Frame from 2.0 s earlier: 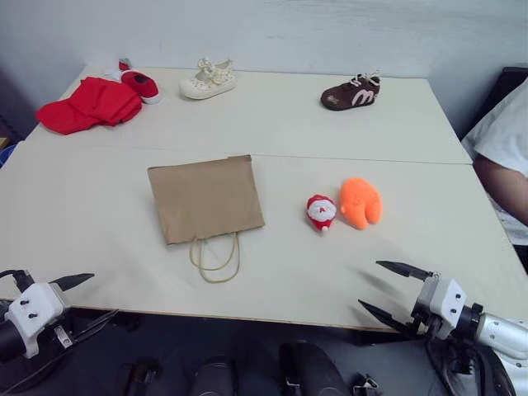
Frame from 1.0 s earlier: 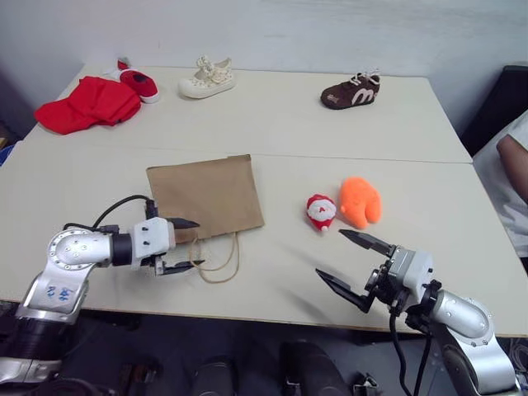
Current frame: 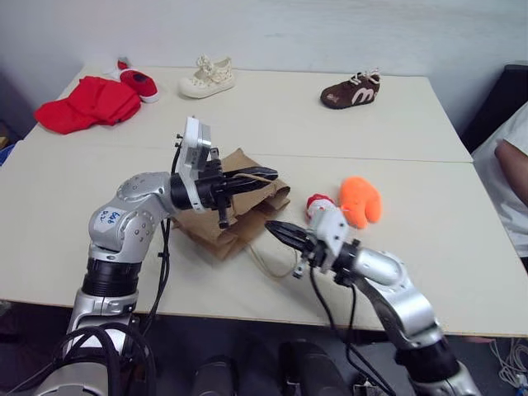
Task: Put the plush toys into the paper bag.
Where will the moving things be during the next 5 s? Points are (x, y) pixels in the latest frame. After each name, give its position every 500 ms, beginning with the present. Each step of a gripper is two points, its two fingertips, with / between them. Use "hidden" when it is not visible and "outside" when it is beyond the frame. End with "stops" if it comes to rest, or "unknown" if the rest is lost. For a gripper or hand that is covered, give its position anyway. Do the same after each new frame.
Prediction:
brown paper bag: (228, 204) (230, 203) (232, 201) (236, 201) (239, 202) (234, 200) (240, 198) (246, 195) (247, 195) (246, 193) (248, 190)
orange plush toy: (361, 202) (361, 202) (361, 202) (359, 201) (363, 202) (355, 199) (326, 209) (298, 220) (267, 218) (256, 214) (258, 208)
left gripper: (278, 172)/(276, 177) (272, 151)/(271, 155) (256, 115)/(255, 119) (272, 127)/(271, 131) (271, 135)/(271, 139) (262, 126)/(262, 130) (268, 123)/(267, 127) (274, 120)/(273, 124) (283, 120)/(282, 124) (283, 123)/(283, 127) (277, 124)/(277, 127)
right gripper: (266, 222)/(265, 225) (250, 221)/(248, 225) (246, 226)/(244, 230) (251, 215)/(245, 224) (346, 207)/(319, 237) (402, 205)/(369, 221) (351, 206)/(329, 221) (300, 207)/(290, 220) (254, 203)/(250, 213) (249, 189)/(236, 204) (309, 189)/(283, 216)

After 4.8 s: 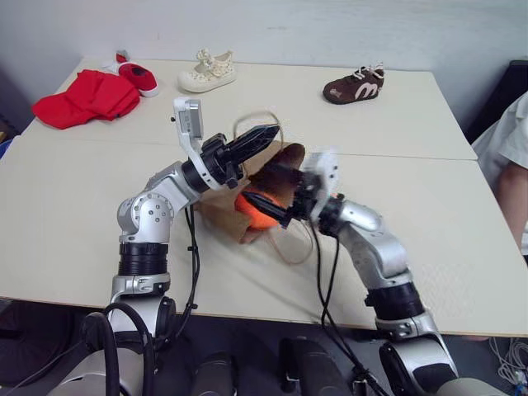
brown paper bag: (248, 191) (249, 189) (252, 187) (253, 185) (253, 185) (250, 184) (248, 184) (248, 184) (248, 184) (247, 182) (240, 171)
orange plush toy: (257, 210) (259, 206) (262, 204) (262, 203) (264, 202) (262, 198) (257, 199) (256, 201) (256, 200) (252, 198) (248, 193)
Santa plush toy: hidden (326, 210) (329, 210) (331, 207) (301, 194) (270, 181) (269, 184) (283, 196) (291, 198) (266, 175) (248, 171)
left gripper: (279, 125)/(279, 129) (273, 121)/(274, 125) (274, 112)/(275, 115) (275, 103)/(276, 106) (280, 99)/(281, 102) (288, 104)/(289, 108) (280, 108)/(281, 111) (273, 108)/(274, 111) (273, 107)/(274, 111) (276, 111)/(277, 114) (271, 106)/(273, 110)
right gripper: (267, 166)/(242, 192) (372, 225)/(345, 251) (352, 200)/(325, 221) (333, 200)/(318, 213) (298, 191)/(290, 201) (267, 175)/(260, 184) (276, 174)/(261, 188) (300, 186)/(281, 202) (298, 196)/(280, 211) (269, 171)/(262, 179) (243, 169)/(238, 178)

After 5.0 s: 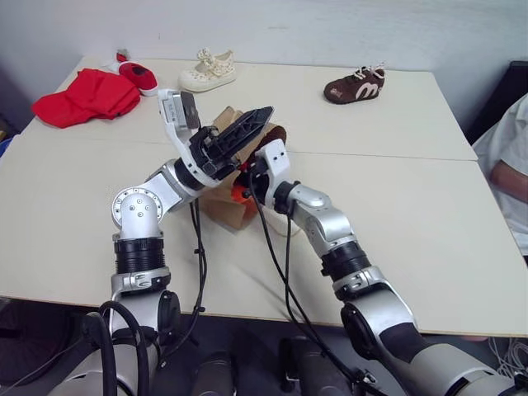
brown paper bag: (240, 171) (234, 170) (232, 170) (232, 169) (232, 170) (231, 170) (234, 169) (247, 170) (252, 171) (250, 175) (249, 179)
orange plush toy: (248, 193) (244, 191) (242, 189) (243, 189) (242, 189) (237, 187) (235, 186) (249, 186) (255, 186) stops
Santa plush toy: (248, 171) (250, 173) (251, 173) (259, 171) (263, 171) (260, 174) (257, 175) hidden hidden hidden (263, 169)
left gripper: (271, 106)/(273, 110) (246, 92)/(248, 95) (236, 84)/(239, 87) (231, 79)/(234, 81) (226, 75)/(229, 78) (223, 74)/(226, 77) (219, 71)/(222, 74) (216, 66)/(220, 69) (214, 91)/(221, 94) (209, 146)/(223, 158) (202, 186)/(224, 210)
right gripper: (243, 169)/(238, 178) (259, 170)/(244, 186) (263, 168)/(245, 186) (285, 166)/(267, 179) (294, 189)/(283, 195) (281, 214)/(279, 216) (286, 198)/(283, 201) (323, 147)/(321, 150) (345, 132)/(342, 139) (329, 173)/(325, 183) (290, 228)/(287, 233)

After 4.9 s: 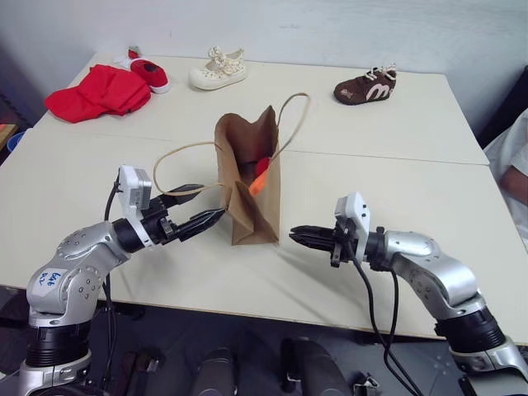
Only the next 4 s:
brown paper bag: (249, 179) (247, 179) (244, 179) (239, 178) (242, 176) (263, 197) (281, 219) (272, 222) (273, 221)
left gripper: (205, 186)/(226, 210) (193, 188)/(214, 213) (182, 190)/(203, 216) (202, 189)/(230, 213) (221, 181)/(252, 197) (233, 194)/(251, 203) (241, 210)/(245, 215) (222, 213)/(227, 223) (163, 214)/(172, 250)
right gripper: (291, 229)/(289, 235) (283, 221)/(280, 226) (274, 213)/(272, 217) (256, 214)/(254, 218) (249, 218)/(247, 222) (298, 229)/(296, 234) (350, 243)/(347, 249) (362, 246)/(358, 254) (380, 210)/(366, 244)

